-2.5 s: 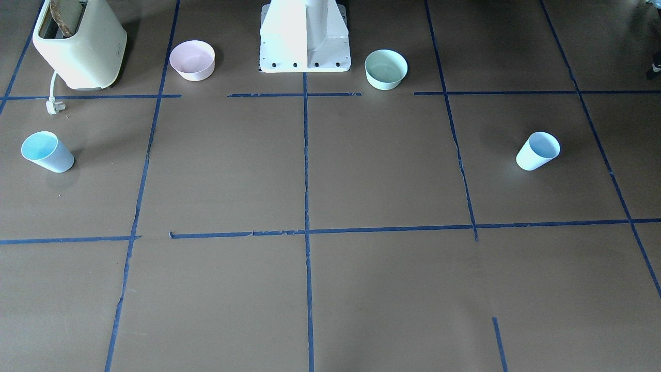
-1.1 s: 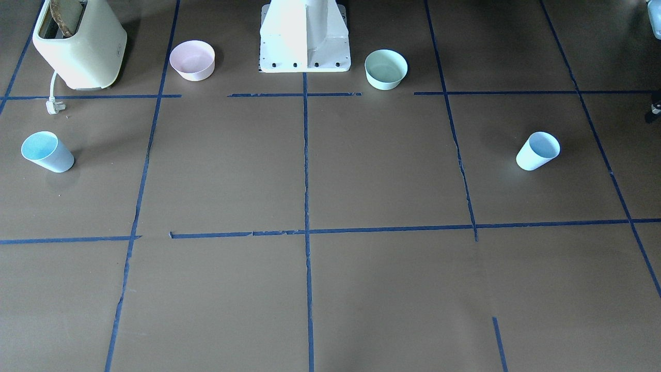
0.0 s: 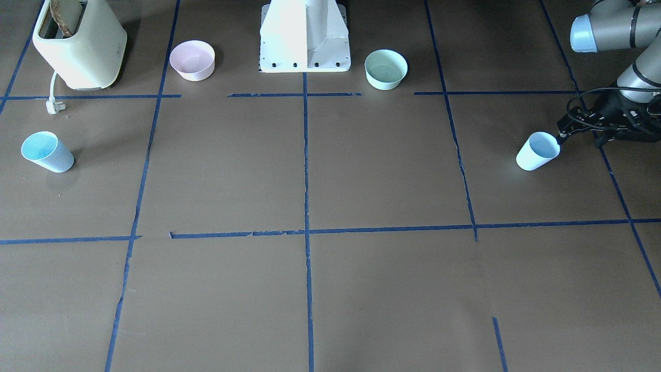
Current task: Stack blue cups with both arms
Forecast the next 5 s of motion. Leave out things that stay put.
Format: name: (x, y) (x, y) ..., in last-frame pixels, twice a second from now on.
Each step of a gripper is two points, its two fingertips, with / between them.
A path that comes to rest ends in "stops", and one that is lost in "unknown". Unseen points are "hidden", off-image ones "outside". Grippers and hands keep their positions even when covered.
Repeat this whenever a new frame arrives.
pale blue cup: (538, 151) (538, 151) (531, 152) (506, 157) (482, 162) (400, 162) (312, 160) (307, 158) stops
robot's left gripper: (587, 150)/(553, 148) (568, 149)/(535, 147) (556, 151)/(537, 151) (540, 155)/(538, 155) (506, 165)/(505, 165) (404, 164)/(403, 164) (322, 165)/(320, 166) (313, 161)/(307, 161) (337, 150)/(304, 151) (455, 143)/(413, 138) (633, 140)/(586, 131)

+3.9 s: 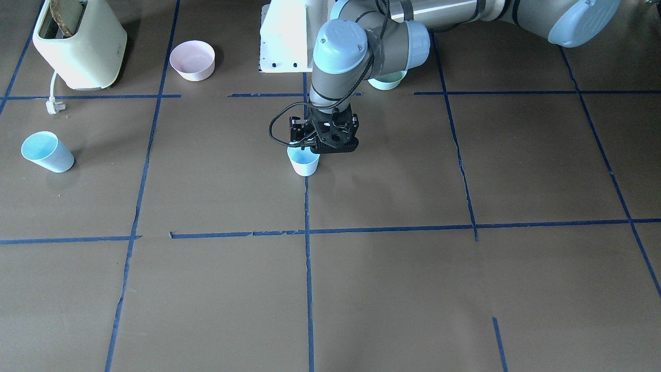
light blue cup: (48, 152) (48, 152) (48, 152) (48, 152) (48, 152) (48, 152) (48, 152) (48, 152) (55, 152) (114, 151) (172, 151)
robot's left gripper: (330, 152)/(300, 154) (433, 142)/(391, 139) (611, 142)/(564, 133) outside outside stops
robot's right gripper: outside outside outside outside outside outside (3, 153)/outside (14, 160)/outside (13, 167)/(2, 168) (39, 165)/(38, 165) (168, 158)/(167, 158)

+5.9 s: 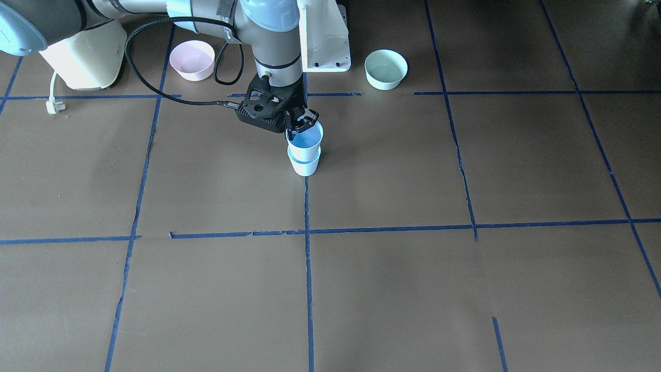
robot's right gripper: (286, 143)/(284, 143) (286, 143)/(284, 142) (295, 148)/(265, 140) (195, 179)/(148, 174) outside outside outside stops

